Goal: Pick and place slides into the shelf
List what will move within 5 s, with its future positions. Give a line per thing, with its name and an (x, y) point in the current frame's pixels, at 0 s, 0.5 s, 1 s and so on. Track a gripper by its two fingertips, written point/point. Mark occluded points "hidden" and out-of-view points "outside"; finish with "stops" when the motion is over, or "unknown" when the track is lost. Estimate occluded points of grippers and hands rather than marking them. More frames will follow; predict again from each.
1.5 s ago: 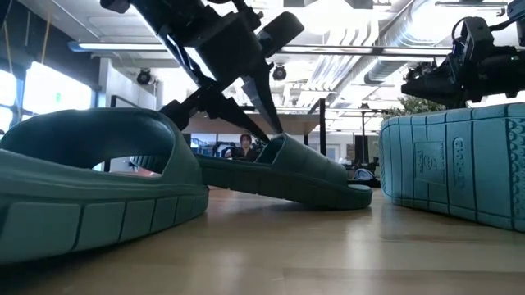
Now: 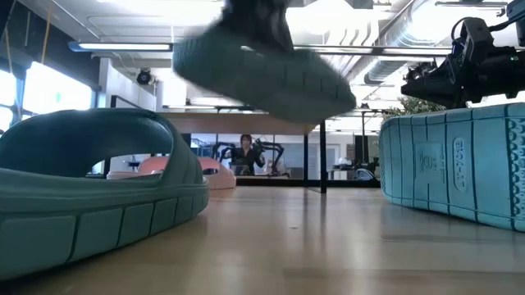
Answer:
green slide sandal: (262, 72) (284, 8) (256, 75) (279, 134) (282, 159) (281, 168) (281, 175) (282, 177) stops
robot's left gripper: (295, 52)/(295, 52) outside (276, 61)/(276, 61) (281, 113)/(281, 113) (280, 122)/(280, 122) (280, 138)/(280, 138) (281, 144)/(281, 144) (283, 145)/(283, 146) (283, 150)/(283, 159) (280, 144)/(279, 159) (272, 127)/(270, 140)

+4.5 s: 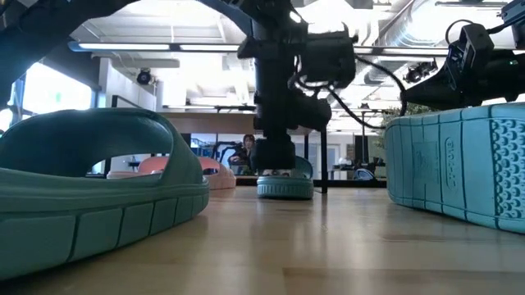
robot's left gripper: (280, 144)/(279, 159) (272, 127)/(270, 140) (282, 75)/(276, 76) (301, 43)/(299, 42) (284, 134)/(284, 134) (286, 165)/(286, 165) (281, 183)/(281, 183) (275, 178)/(275, 178) (282, 173)/(282, 173) (288, 171)/(288, 171) (277, 130)/(277, 130)

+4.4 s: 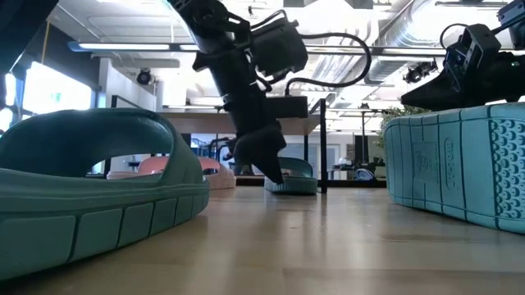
robot's left gripper: (286, 174)/(286, 174) (280, 145)/(280, 146) (259, 15)/(259, 15) outside outside outside outside (174, 15)/(174, 15) outside outside outside

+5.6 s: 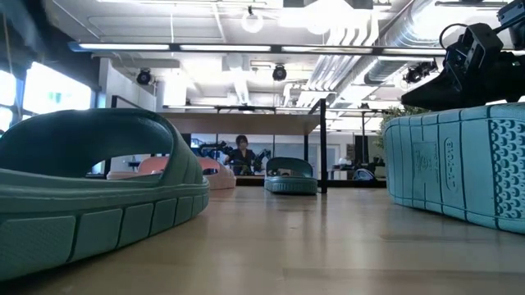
green slide sandal: (89, 188) (89, 188) (101, 155) (114, 123) (144, 125) (187, 150) (219, 167) (232, 170) (238, 172) stops
robot's left gripper: (86, 46)/(44, 53) (134, 120)/(75, 148) (161, 118)/(128, 142) (153, 116)/(152, 117) (193, 66)/(193, 66) (225, 120)/(225, 120) (239, 140)/(239, 140) (244, 146)/(244, 146) (246, 150)/(246, 150) (247, 146)/(246, 154) (246, 133)/(244, 147)

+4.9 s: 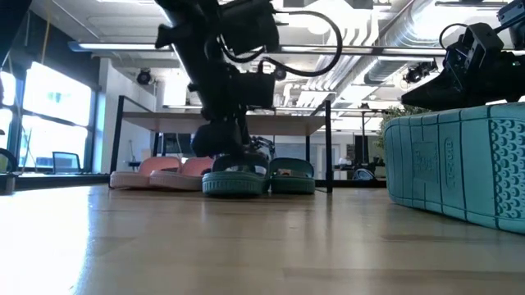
robot's left gripper: (250, 136)/(247, 150) (230, 84)/(226, 93) outside outside (194, 71)/(194, 71) (227, 118)/(227, 118) (241, 111)/(241, 111) (242, 111)/(242, 111) (237, 118)/(237, 118) (218, 171)/(218, 171) (225, 169)/(225, 169)
robot's right gripper: (402, 101)/(402, 101) (402, 101)/(402, 101) (402, 102)/(402, 102) (402, 102)/(402, 102) (398, 62)/(398, 62) outside outside (321, 72)/(328, 77) (307, 101)/(314, 105) (310, 109)/(317, 112) (306, 120)/(314, 122)

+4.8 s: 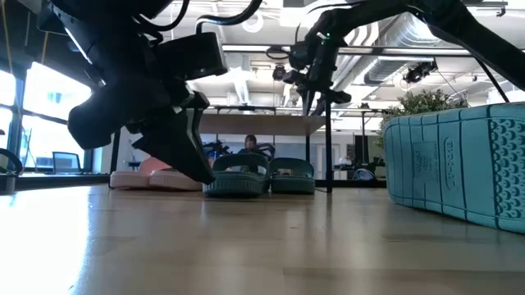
pink slide sandal: (189, 175) (189, 175) (190, 175) (194, 174) (198, 174) stops
robot's left gripper: (222, 172)/(222, 172) (229, 167)/(229, 167) (233, 170)/(233, 170) (243, 166)/(243, 166) (245, 166)/(245, 166) (251, 175)/(251, 175) (257, 163)/(257, 163) (225, 143)/(225, 143) (216, 142)/(216, 142) (217, 146)/(217, 146) (228, 171)/(228, 171)
robot's right gripper: (306, 117)/(314, 120) (307, 120)/(314, 122) (309, 120)/(312, 121) (308, 120)/(311, 121) (307, 120)/(310, 121) (307, 119)/(310, 120) (307, 119)/(310, 120) (307, 119)/(312, 121) (308, 118)/(318, 122) (317, 100)/(326, 104) (323, 78)/(324, 80)

